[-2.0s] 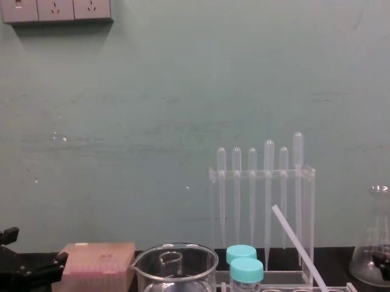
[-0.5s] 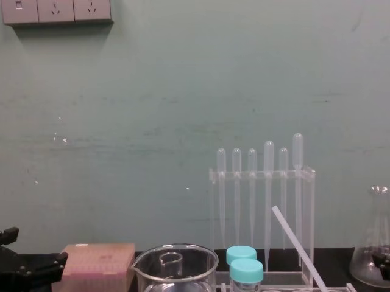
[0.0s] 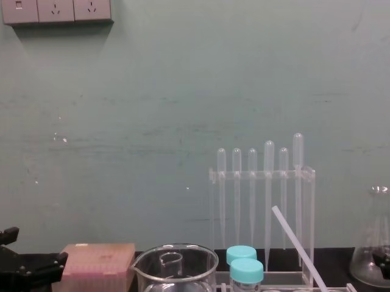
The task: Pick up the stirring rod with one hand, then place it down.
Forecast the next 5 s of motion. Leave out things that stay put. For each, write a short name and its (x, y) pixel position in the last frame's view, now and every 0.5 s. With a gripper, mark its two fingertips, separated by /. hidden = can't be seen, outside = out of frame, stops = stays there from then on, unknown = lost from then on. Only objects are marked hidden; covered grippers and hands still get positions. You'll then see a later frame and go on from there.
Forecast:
white plastic stirring rod: (316, 276) (316, 276) (316, 276) (316, 276) (316, 276) (316, 276) (317, 277) (322, 261) (328, 182) (332, 149) (334, 157)
right black gripper: (374, 257)/(389, 238) (363, 187)/(389, 162) (283, 215)/(321, 183) (275, 230)/(308, 208) (268, 245)/(295, 233) (271, 245)/(289, 239) (280, 243)/(287, 240) (287, 224)/(292, 222) (303, 139)/(308, 135) (311, 103)/(317, 99) (313, 110)/(319, 106)

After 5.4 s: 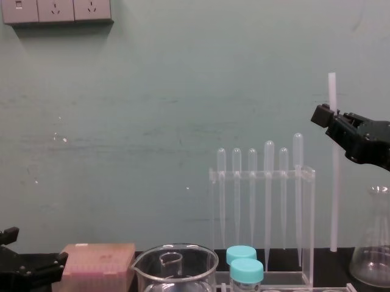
white plastic stirring rod: (336, 162) (336, 161) (336, 161) (336, 161) (336, 161) (336, 165) (336, 173) (335, 184) (330, 210) (326, 236) (320, 257)
right black gripper: (315, 116)/(321, 111) (315, 114)/(321, 110) (315, 114)/(321, 110) (315, 114)/(321, 110) (315, 114)/(321, 110) (314, 118)/(319, 114) (311, 124)/(317, 120) (308, 135)/(314, 131) (301, 165)/(307, 161) (294, 194)/(300, 189) (288, 220)/(293, 215)

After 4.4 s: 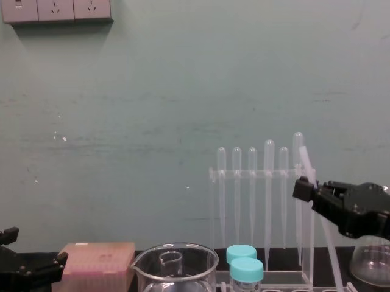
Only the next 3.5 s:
white plastic stirring rod: (327, 232) (321, 253) (320, 259) (317, 273) (316, 276) stops
right black gripper: (296, 189)/(301, 184) (289, 214)/(294, 210) (288, 221)/(293, 216) (282, 222)/(293, 212) (275, 227)/(297, 208) (282, 193)/(311, 174) (327, 194)/(361, 175) (356, 222)/(389, 205)

